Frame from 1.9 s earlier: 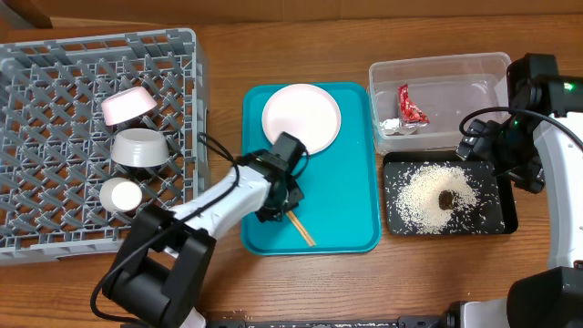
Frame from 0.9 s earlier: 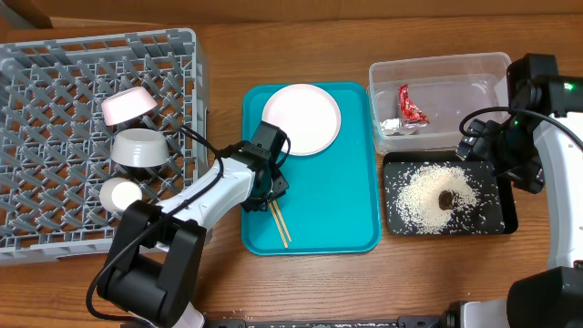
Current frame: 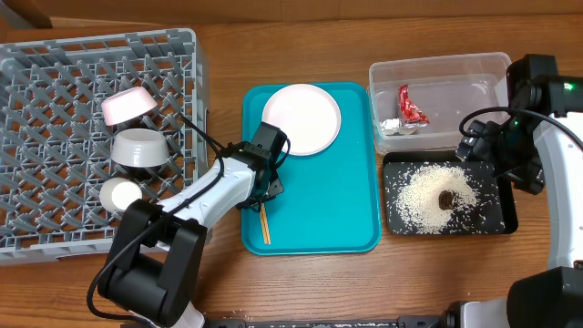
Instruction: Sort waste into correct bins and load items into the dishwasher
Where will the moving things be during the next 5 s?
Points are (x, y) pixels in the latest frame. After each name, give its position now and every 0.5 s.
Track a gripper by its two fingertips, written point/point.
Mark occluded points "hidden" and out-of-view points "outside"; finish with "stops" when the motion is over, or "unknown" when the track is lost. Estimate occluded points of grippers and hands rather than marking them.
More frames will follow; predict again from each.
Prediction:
wooden chopstick: (262, 199) (261, 201) (260, 203) (260, 203) (261, 203) (265, 203) (262, 207) (261, 202) (261, 202) (248, 195) (216, 175)
wooden chopstick: (259, 198) (257, 196) (254, 193) (254, 193) (256, 193) (261, 194) (260, 206) hidden (230, 145) stops
robot's left gripper: (256, 194)/(261, 192) (253, 197)/(258, 195) (255, 177)/(263, 175) (250, 190)/(267, 185) (250, 191)/(268, 186) (260, 188)/(267, 186) (258, 191)/(259, 191) (259, 166)/(260, 166) (251, 180)/(263, 177) (258, 195)/(262, 194) (255, 181)/(255, 181)

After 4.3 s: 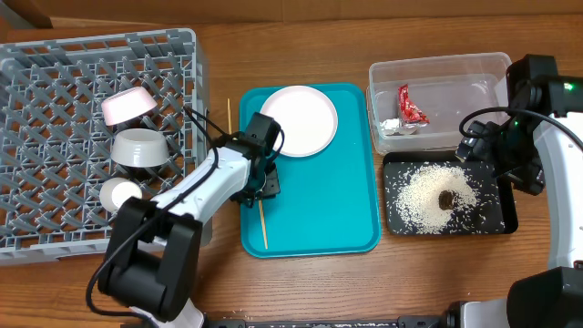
wooden chopstick: (261, 202) (229, 183) (198, 164) hidden hidden hidden hidden hidden hidden hidden hidden
wooden chopstick: (230, 145) (230, 145) (230, 145) (230, 145) (230, 145) (230, 145) (230, 145) (230, 145) (224, 144) (202, 138) (179, 131)
robot's left gripper: (253, 194)/(266, 191) (260, 197)/(260, 197) (208, 144)/(208, 144) (168, 138)/(191, 132) (217, 135)/(240, 131) (218, 142)/(239, 137) (220, 149)/(235, 145) (222, 152)/(237, 149) (231, 155)/(231, 155) (223, 132)/(223, 132) (173, 128)/(186, 125)

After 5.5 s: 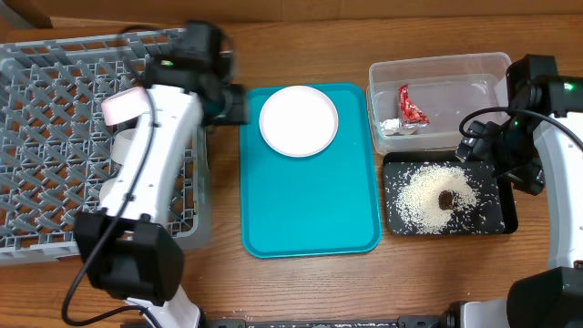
pale pink plate: (299, 121) (299, 121) (275, 142) (236, 119) (200, 95) (188, 97) (187, 106) (187, 115) (187, 120) stops
robot's left gripper: (230, 111)/(255, 111) (306, 135)/(333, 146) (309, 160)/(311, 161) (312, 126)/(312, 126) (224, 76)/(224, 76) (197, 82)/(201, 79) (177, 107)/(203, 91) (121, 140)/(163, 118) (143, 153)/(189, 140) (143, 188)/(199, 180) (145, 227)/(200, 219)
robot's right gripper: (465, 161)/(515, 185) (465, 161)/(515, 185) (465, 161)/(515, 185) (465, 161)/(515, 186) (465, 161)/(515, 185) (465, 161)/(515, 186) (456, 155)/(505, 178) (405, 102)/(448, 109) (390, 115)/(435, 120) (415, 153)/(464, 158) (428, 173)/(480, 181)

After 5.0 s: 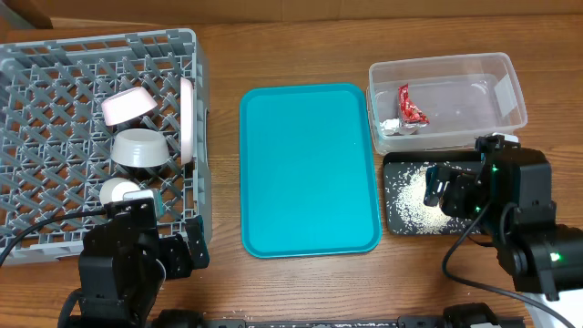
robot's left gripper: (145, 227)/(200, 219) (145, 229)/(200, 221) (146, 229)/(200, 222) (146, 229)/(200, 222) (146, 229)/(200, 222) (146, 229)/(200, 222) (146, 231)/(200, 223) (160, 199)/(210, 196) (168, 187)/(217, 188) (174, 192)/(221, 193) (174, 192)/(221, 193)
robot's right gripper: (428, 173)/(480, 181) (421, 175)/(471, 184) (428, 159)/(475, 161) (429, 180)/(474, 178) (427, 183)/(471, 184) stops

